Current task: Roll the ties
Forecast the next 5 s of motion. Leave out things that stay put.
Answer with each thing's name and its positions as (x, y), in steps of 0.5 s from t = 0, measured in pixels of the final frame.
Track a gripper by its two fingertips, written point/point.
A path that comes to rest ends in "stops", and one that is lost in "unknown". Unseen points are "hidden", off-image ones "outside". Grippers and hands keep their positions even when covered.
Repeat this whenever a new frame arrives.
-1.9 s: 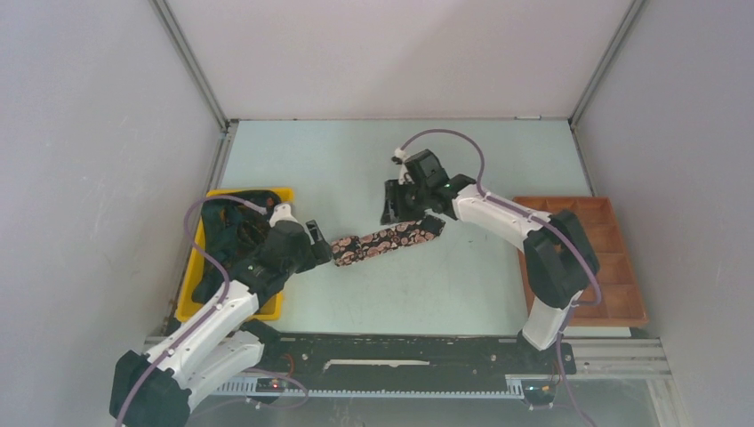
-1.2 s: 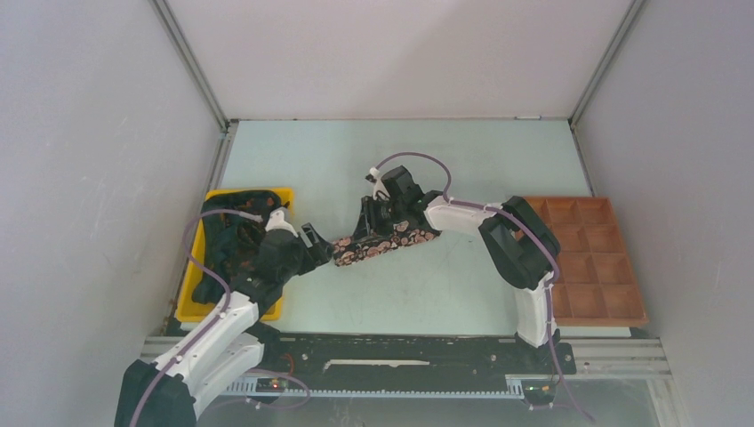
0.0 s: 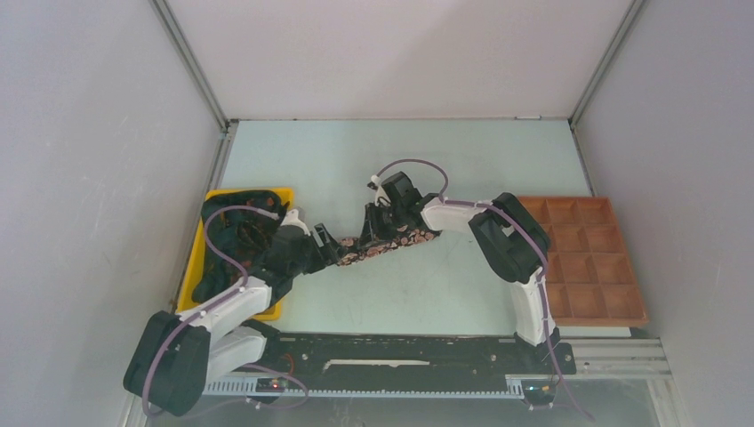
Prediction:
pink floral black tie: (388, 241) (388, 241) (388, 241) (388, 239) (387, 240) (382, 242) (371, 241) stops
robot's left gripper: (325, 257)/(344, 249) (331, 256)/(349, 248) (340, 251)/(350, 246) (343, 248)/(348, 246) (336, 241)/(343, 239) (331, 239)/(339, 238) (323, 235)/(330, 236) (326, 233)/(332, 236) (337, 235)/(343, 238) (341, 235)/(357, 243) (318, 226)/(347, 232)
robot's right gripper: (359, 247)/(361, 247) (358, 247)/(361, 247) (358, 246)/(360, 246) (365, 236)/(373, 237) (378, 230)/(385, 231) (383, 235)/(390, 236) (410, 220)/(417, 221) (423, 218)/(431, 219) (426, 215)/(433, 217) (427, 218)/(434, 219) (412, 219)/(420, 220)

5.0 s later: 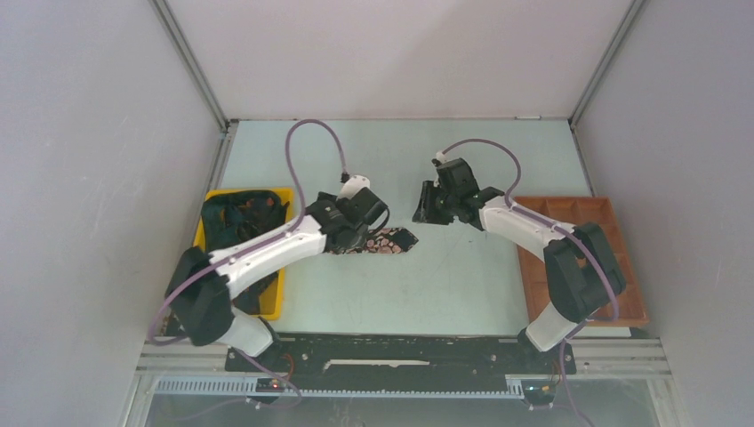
robot's left gripper: (320, 225)/(349, 232) (299, 238)/(328, 236) (308, 239)/(333, 232) (313, 240)/(337, 233) (321, 242)/(344, 234) (331, 242)/(349, 235) (340, 239)/(348, 235) (335, 237)/(345, 235) (329, 236)/(340, 236) (333, 233)/(344, 236) (343, 234)/(352, 238)
robot's right gripper: (414, 219)/(421, 220) (384, 223)/(391, 223) (353, 221)/(358, 221) (348, 231)/(350, 231) (353, 233)/(354, 234) (356, 235)/(357, 235) (360, 234)/(361, 234) (379, 222)/(382, 222) (387, 214)/(403, 217) (408, 203)/(430, 211) (428, 195)/(449, 206)

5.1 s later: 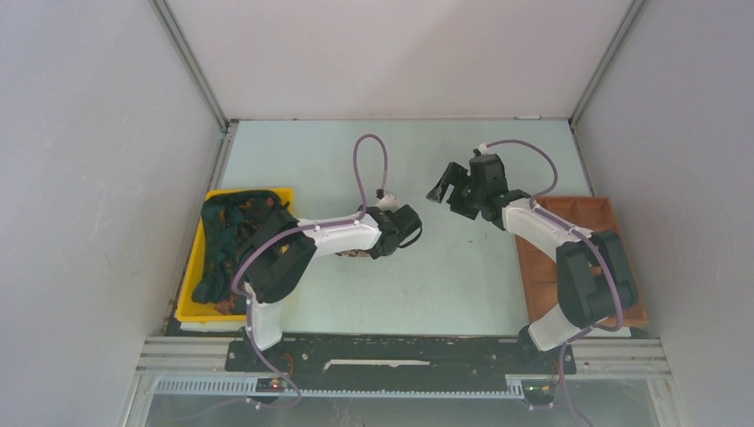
robot's left gripper: (345, 235)/(355, 239) (350, 238)/(366, 246) (354, 234)/(378, 244) (326, 228)/(354, 231) (312, 237)/(339, 233) (323, 239)/(347, 234) (333, 244)/(355, 239) (340, 242)/(361, 236) (346, 238)/(361, 232) (350, 236)/(359, 233) (351, 233)/(360, 234)
robot's right gripper: (429, 196)/(450, 207) (431, 196)/(452, 207) (432, 197)/(452, 208) (399, 207)/(415, 212) (362, 227)/(369, 228) (360, 236)/(363, 236) (365, 239)/(368, 239) (367, 238)/(369, 238) (367, 238)/(369, 238) (385, 236)/(387, 237) (401, 228)/(403, 228)

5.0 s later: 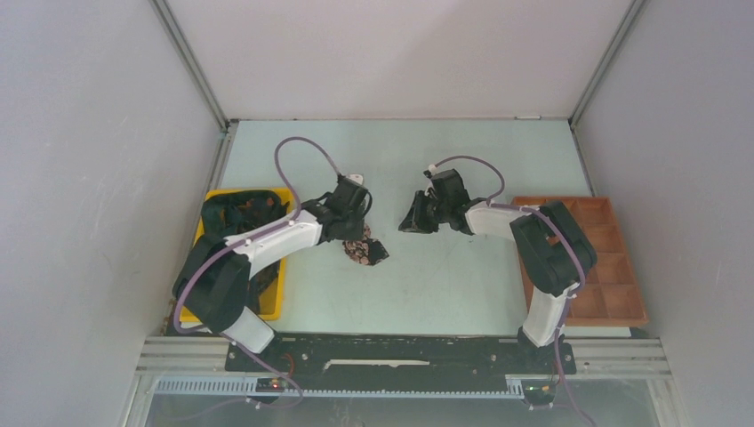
pink floral black tie: (363, 245) (358, 254) (352, 261) stops
robot's left gripper: (351, 233)/(360, 233) (349, 236)/(359, 240) (343, 244)/(353, 249) (347, 250)/(359, 257) (355, 256)/(370, 267) (355, 253)/(377, 267) (351, 247)/(378, 260) (325, 251)/(355, 257) (321, 255)/(350, 257) (321, 254)/(348, 254) (317, 245)/(345, 244)
robot's right gripper: (400, 228)/(402, 228) (403, 227)/(405, 228) (404, 227)/(406, 227) (405, 226)/(407, 227) (407, 227)/(409, 227) (407, 227)/(409, 228) (404, 230)/(409, 232) (371, 258)/(392, 260) (358, 268)/(377, 272) (355, 267)/(373, 273) (354, 263)/(374, 270)

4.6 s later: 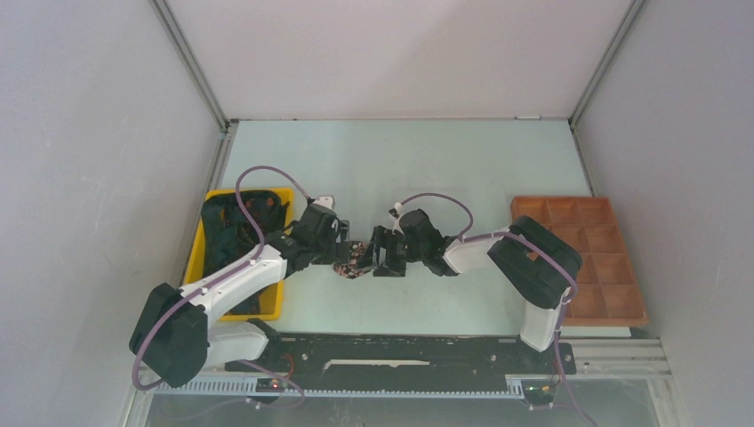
pink floral black tie: (353, 259) (353, 259) (353, 259) (352, 259) (352, 259) (353, 258) (367, 245) (394, 224) (470, 215) (545, 209) (567, 211)
robot's left gripper: (321, 254)/(348, 254) (317, 245)/(345, 244) (311, 250)/(338, 247) (310, 253)/(336, 249) (310, 252)/(336, 249) (310, 253)/(336, 250) (303, 244)/(329, 239) (281, 243)/(311, 240) stops
robot's right gripper: (355, 267)/(373, 273) (354, 263)/(374, 270) (354, 257)/(374, 267) (352, 259)/(369, 269) (354, 262)/(364, 268) (358, 263)/(362, 266) (362, 260)/(365, 262) (384, 239)/(388, 240) (461, 212)/(465, 214) (539, 212)/(543, 215) (569, 214)/(573, 217)

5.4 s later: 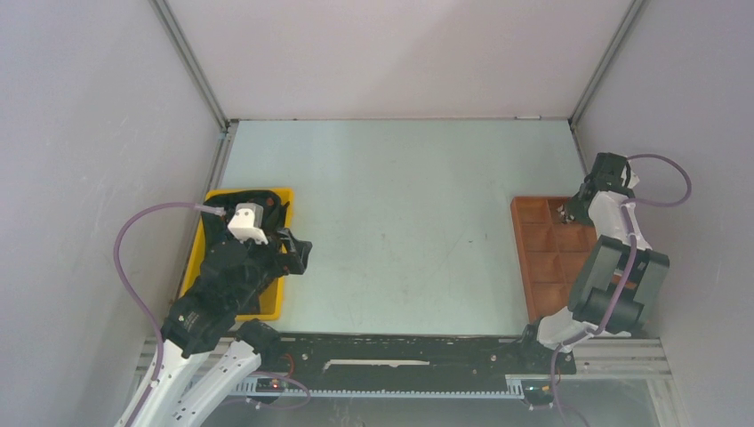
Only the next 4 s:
robot's right gripper: (574, 215)/(577, 218) (569, 210)/(573, 212) (561, 213)/(567, 217) (554, 203)/(572, 214) (561, 204)/(562, 204) (563, 213)/(563, 213) (555, 208)/(556, 208) (524, 160)/(557, 175) (502, 164)/(525, 179)

